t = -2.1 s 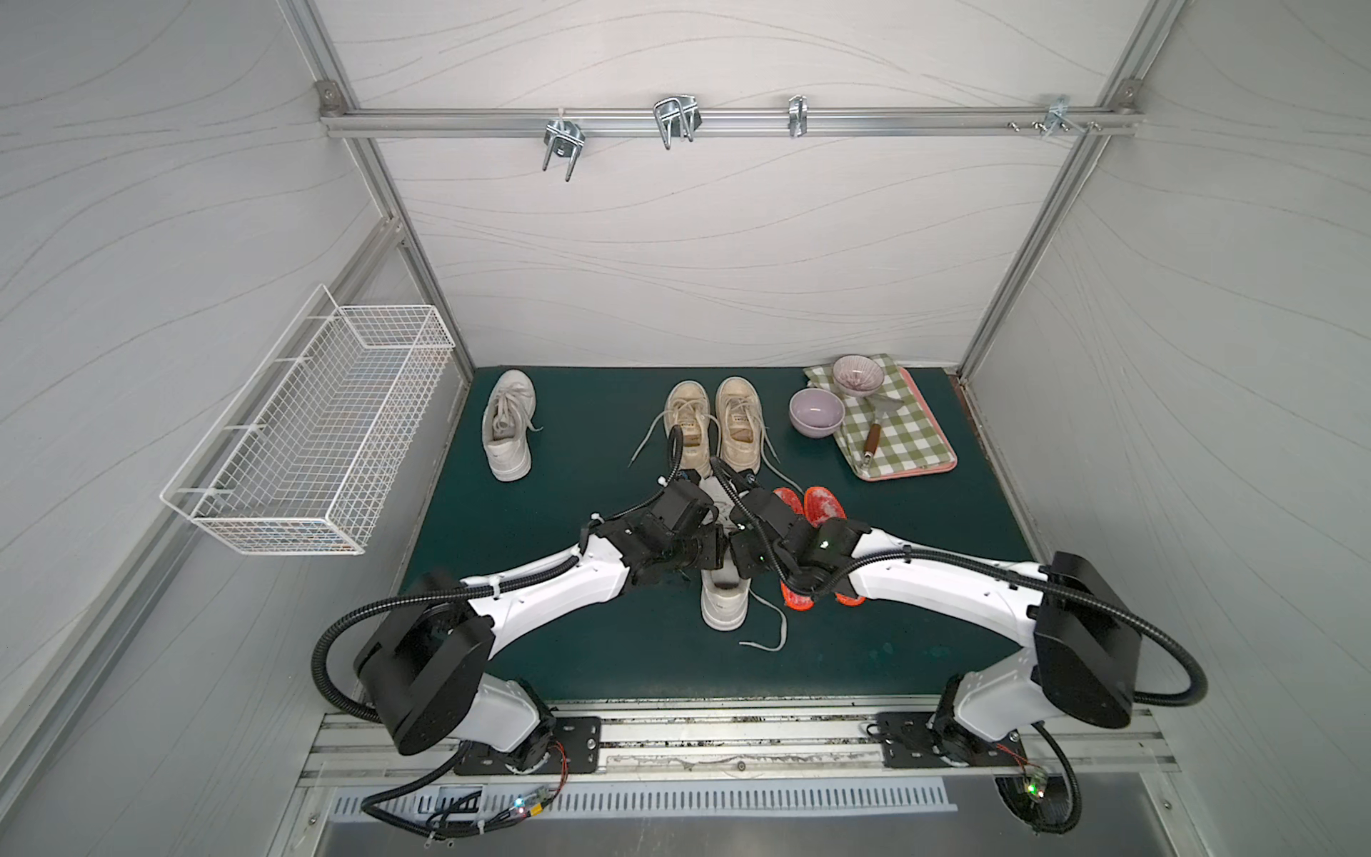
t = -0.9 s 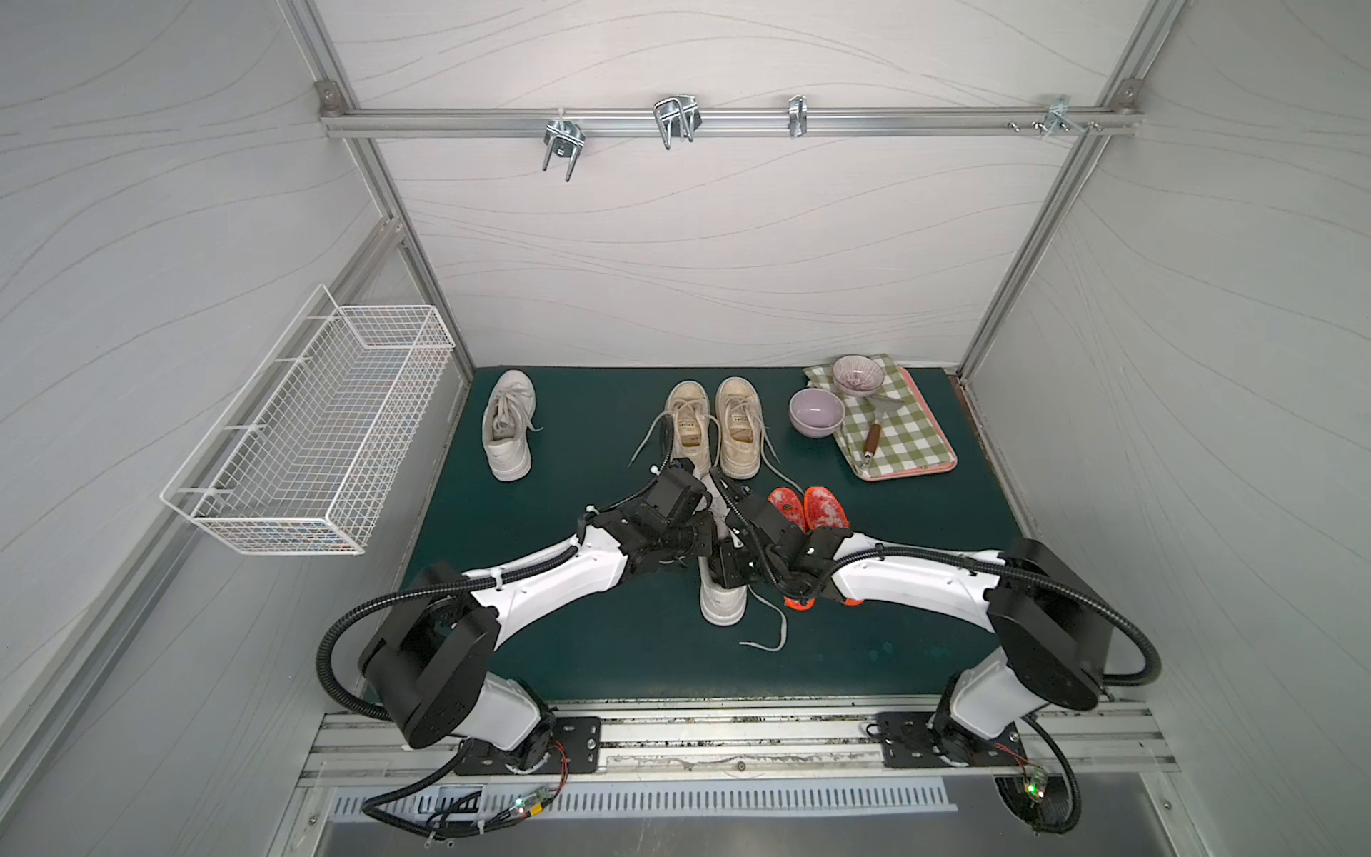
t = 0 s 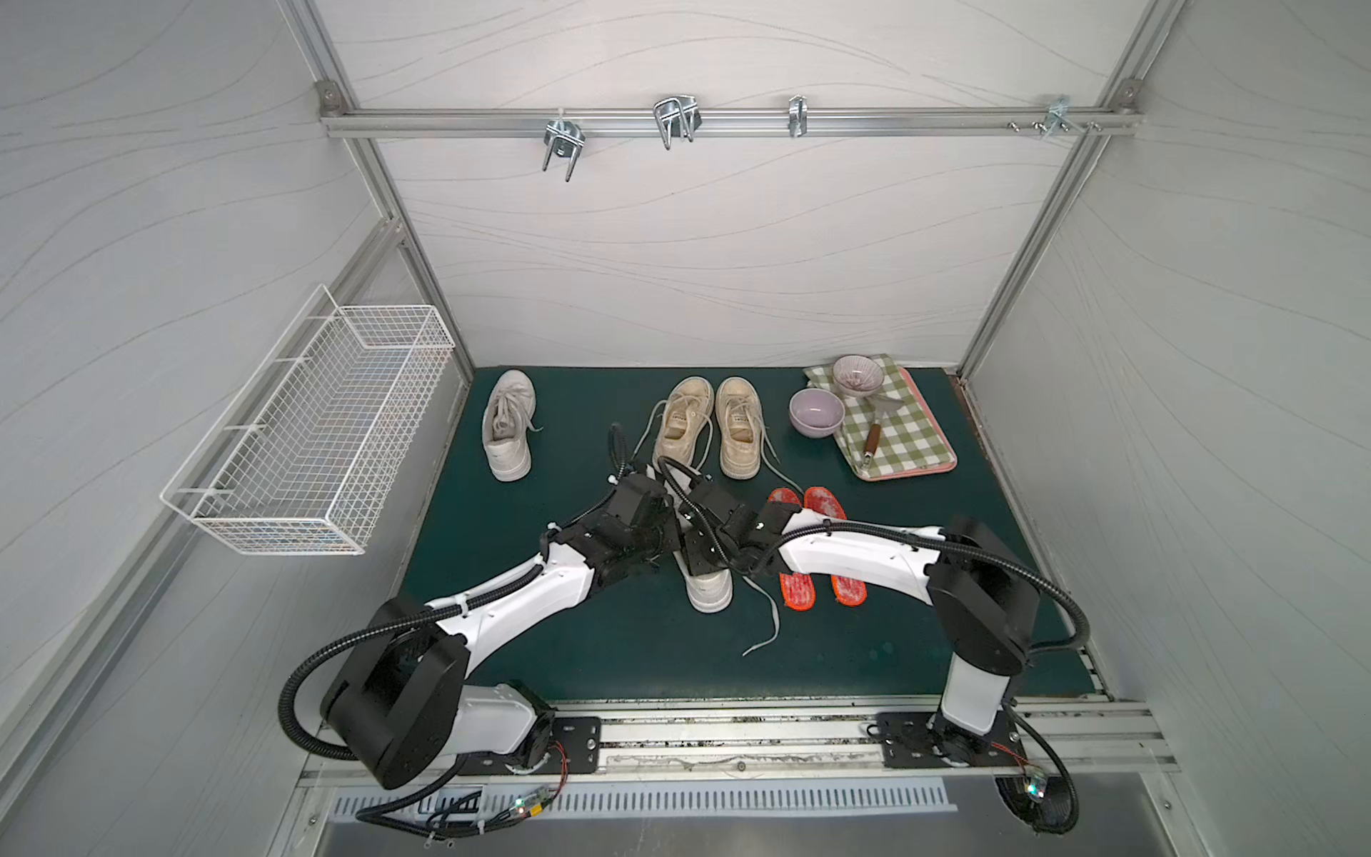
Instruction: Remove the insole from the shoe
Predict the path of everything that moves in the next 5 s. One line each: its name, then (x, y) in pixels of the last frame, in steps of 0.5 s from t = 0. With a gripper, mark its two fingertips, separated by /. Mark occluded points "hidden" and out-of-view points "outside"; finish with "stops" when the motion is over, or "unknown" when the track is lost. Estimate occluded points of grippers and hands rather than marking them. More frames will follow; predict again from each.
left gripper: (683, 548)/(675, 555) (679, 553)/(671, 559) (684, 557)/(676, 564) (690, 562)/(681, 568) (695, 567)/(686, 573) (698, 570)/(689, 575) (702, 569)/(692, 573) (705, 568)/(694, 572) (703, 565)/(692, 569) (701, 558)/(690, 563) (697, 555)/(688, 561)
right gripper: (694, 563)/(703, 572) (688, 557)/(696, 566) (696, 563)/(705, 573) (705, 569)/(713, 579) (710, 577)/(718, 588) (708, 585)/(717, 596) (710, 586)/(719, 596) (710, 585)/(718, 597) (707, 582)/(716, 595) (707, 574)/(716, 585) (705, 565)/(714, 574)

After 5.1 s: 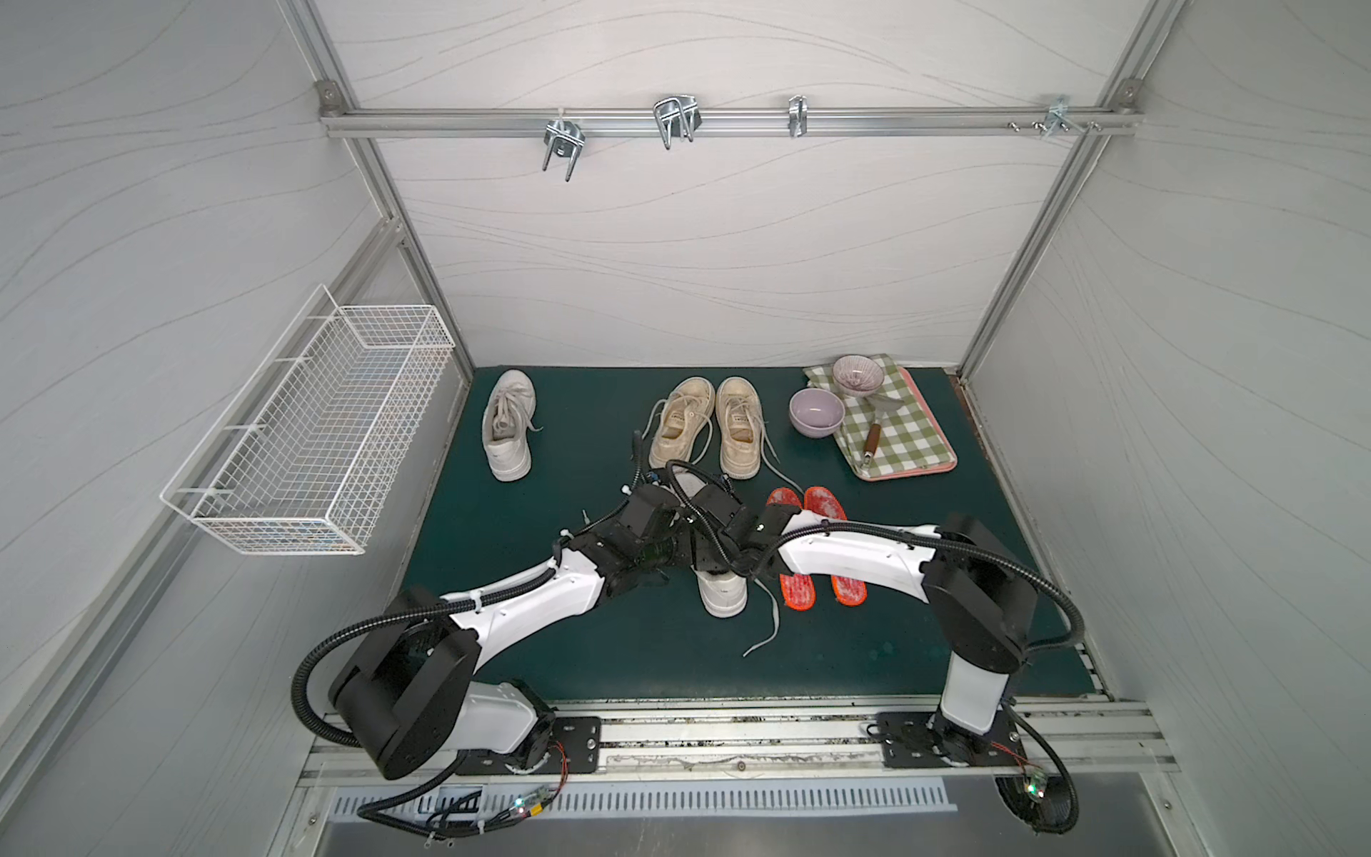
white sneaker: (711, 544) (704, 540) (696, 543) (697, 563) (706, 563) (716, 563) (729, 563) (743, 561) stops
left gripper: (696, 555)/(688, 561) (692, 555)/(683, 562) (685, 560)/(677, 567) (684, 578)/(675, 585) (693, 576)/(685, 582) (703, 574)/(694, 581) (713, 574)/(705, 581) (723, 571)/(715, 578) stops
right gripper: (705, 563)/(713, 572) (700, 559)/(709, 568) (694, 560)/(703, 569) (699, 578)/(707, 589) (702, 570)/(711, 581) (707, 563)/(715, 574) (718, 560)/(725, 571) (729, 556)/(734, 567) stops

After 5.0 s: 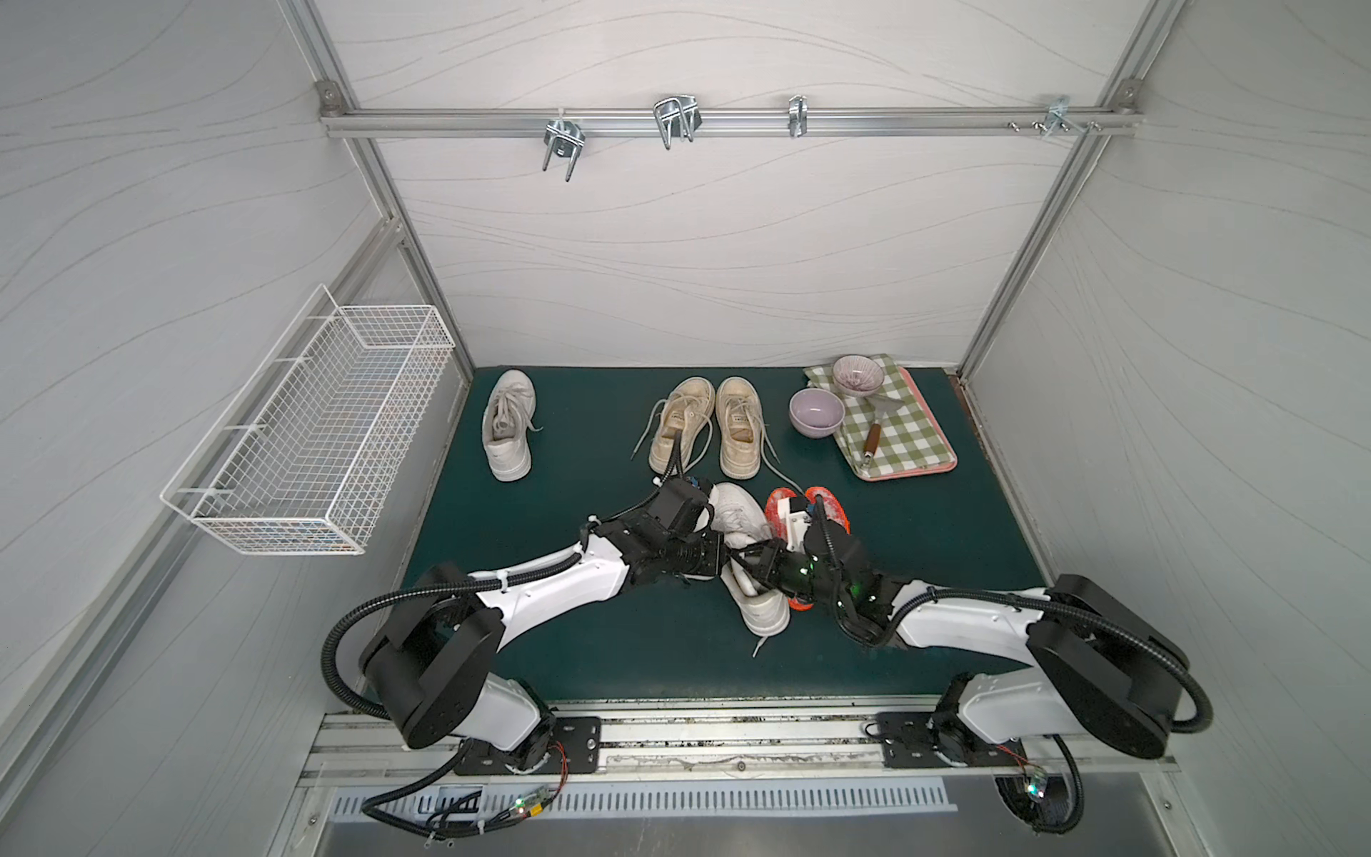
white insole: hidden hidden hidden hidden hidden hidden hidden hidden (737, 566) (744, 554) (777, 515)
right gripper: (730, 551)/(735, 561) (722, 553)/(726, 564) (721, 563)/(728, 575) (723, 573)/(732, 586) (720, 581)/(730, 593) (722, 587)/(733, 600) (722, 591)/(733, 602) (720, 584)/(729, 594) (722, 565)/(727, 574) (735, 552)/(737, 561) (779, 551)/(780, 560)

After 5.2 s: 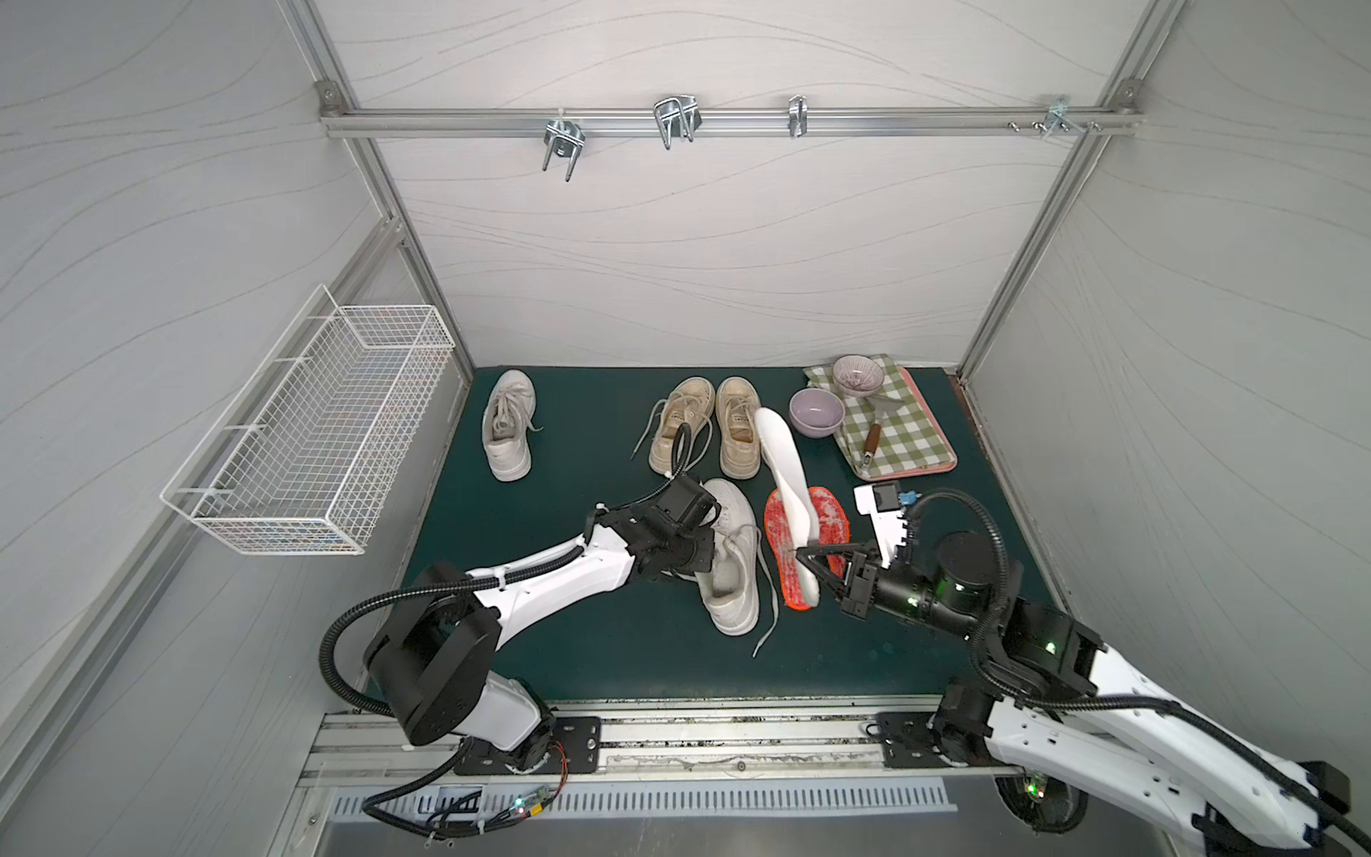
white sneaker: (728, 557) (650, 552) (607, 497) (611, 446) (628, 428) stops
white insole: (791, 499) (790, 527) (780, 545) (771, 552) (762, 555) (750, 553) (738, 552) stops
left gripper: (709, 568)/(698, 572) (642, 557)/(629, 560) (599, 493)/(586, 497) (604, 436)/(591, 438) (615, 416)/(598, 419) (604, 417)/(581, 427) (593, 419)/(563, 435) (578, 411)/(546, 429) (566, 412)/(533, 424) (553, 420)/(528, 428) (555, 436)/(536, 442)
right gripper: (797, 551)/(797, 559) (801, 563)/(802, 572) (790, 575)/(793, 584) (781, 583)/(783, 591) (770, 586)/(775, 596) (753, 580)/(760, 597) (736, 574)/(746, 597) (733, 568)/(748, 601) (771, 580)/(787, 616) (783, 586)/(798, 621) (786, 586)/(802, 622)

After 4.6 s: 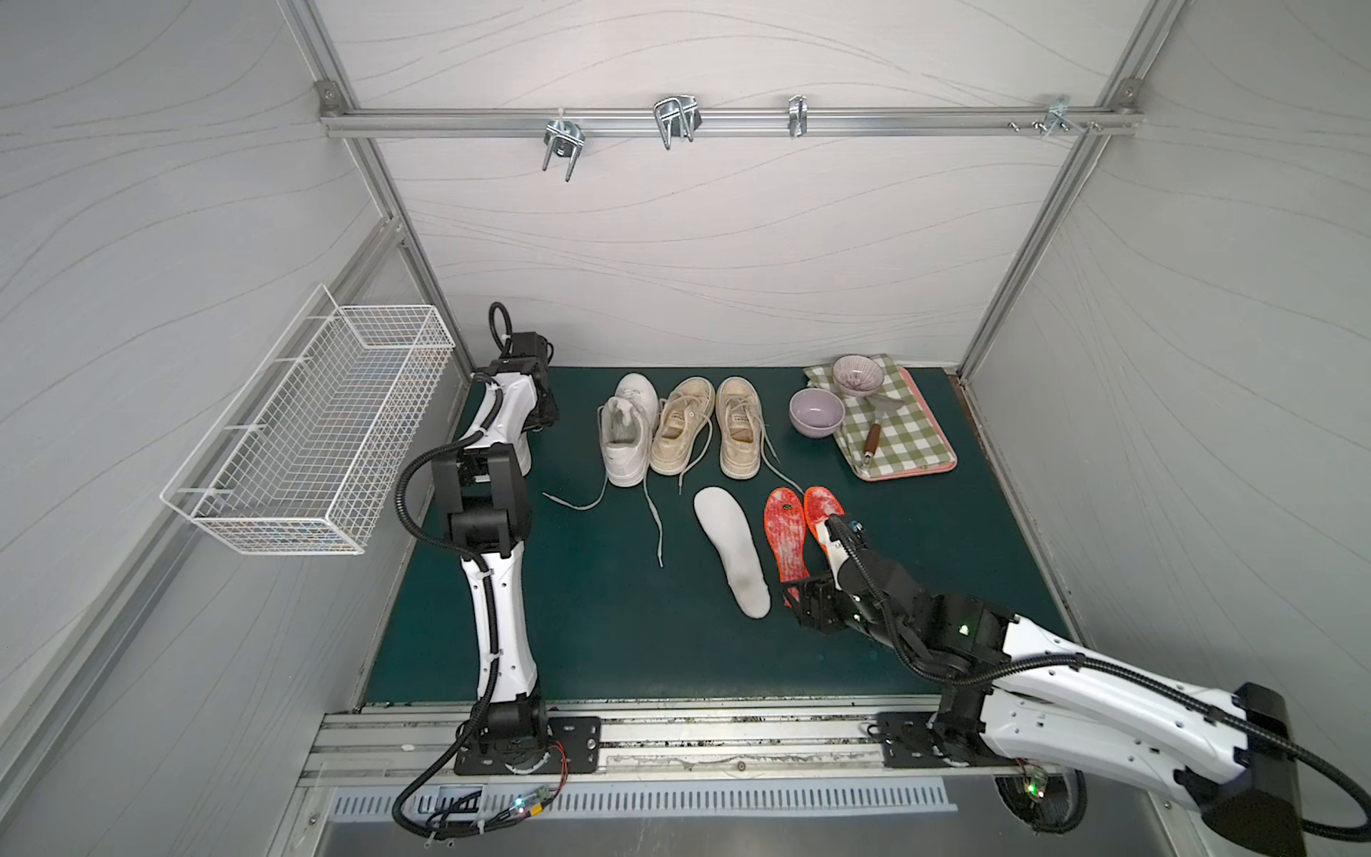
white sneaker: (508, 424) (518, 437) (529, 451) (549, 489) (583, 552) (616, 559) (636, 562) (643, 559) (647, 557) (648, 557) (644, 574)
left gripper: (551, 422)/(527, 428) (556, 439)/(538, 446) (562, 457)/(548, 463) (577, 501)/(566, 507) (608, 571)/(595, 578) (647, 585)/(623, 596) (643, 586)/(614, 607) (626, 578)/(602, 607) (639, 572)/(622, 597) (644, 577)/(632, 593) (637, 603)/(625, 610)
right gripper: (784, 587)/(799, 621) (787, 586)/(802, 622) (789, 585)/(806, 623) (789, 585)/(806, 623) (785, 585)/(802, 621) (782, 583)/(798, 618) (766, 576)/(783, 611) (747, 571)/(765, 605) (742, 571)/(759, 605) (741, 570)/(758, 604) (731, 569)/(748, 603)

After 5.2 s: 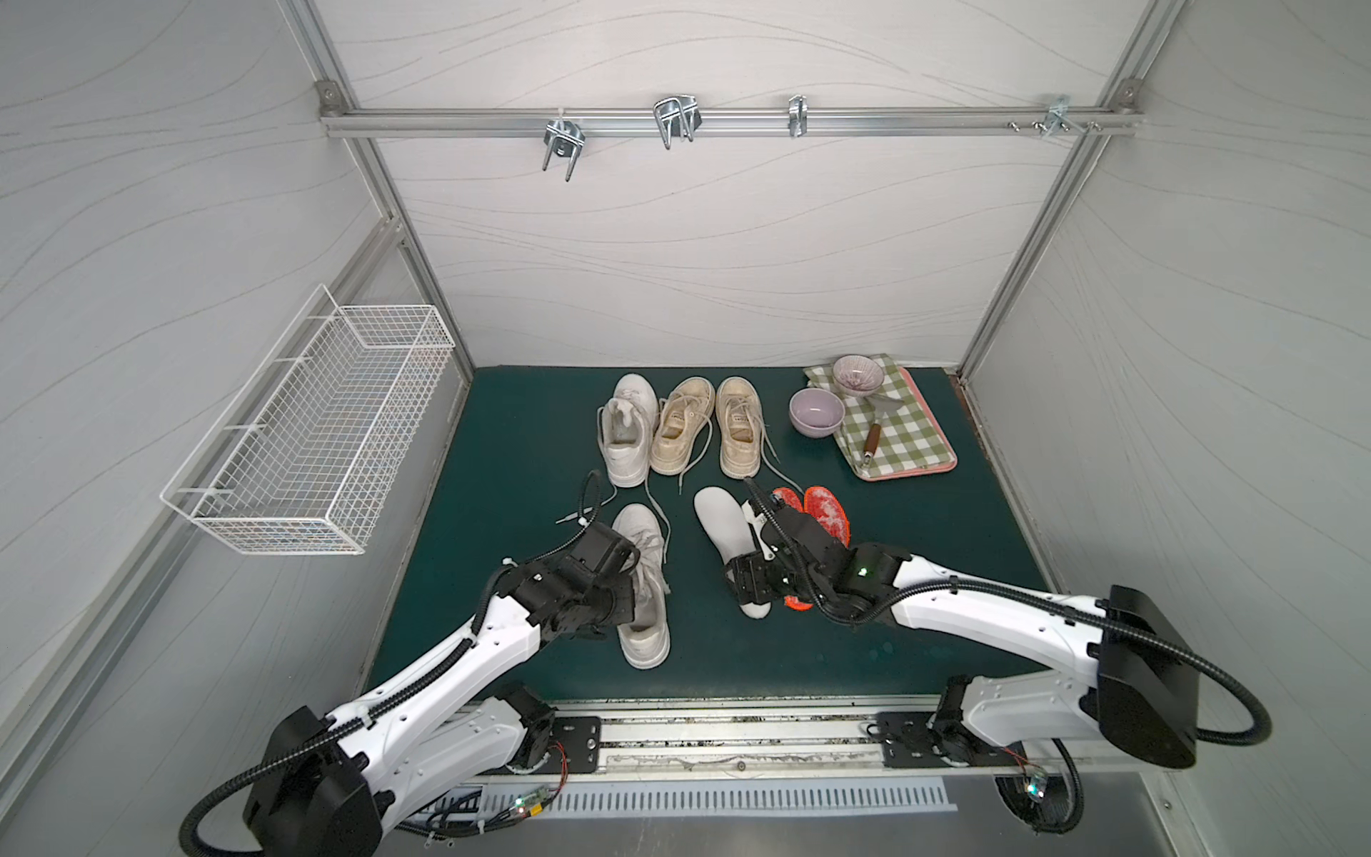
white sneaker: (641, 585) (664, 598) (668, 602) (668, 602) (668, 602) (666, 600) (645, 589) (658, 595) (668, 600) stops
right gripper: (724, 568)/(741, 602) (685, 583)/(709, 608) (677, 587)/(698, 611) (671, 583)/(694, 606) (681, 578)/(698, 606) (690, 578)/(705, 606) (709, 585)/(722, 619) (691, 583)/(711, 611) (677, 581)/(702, 605) stops

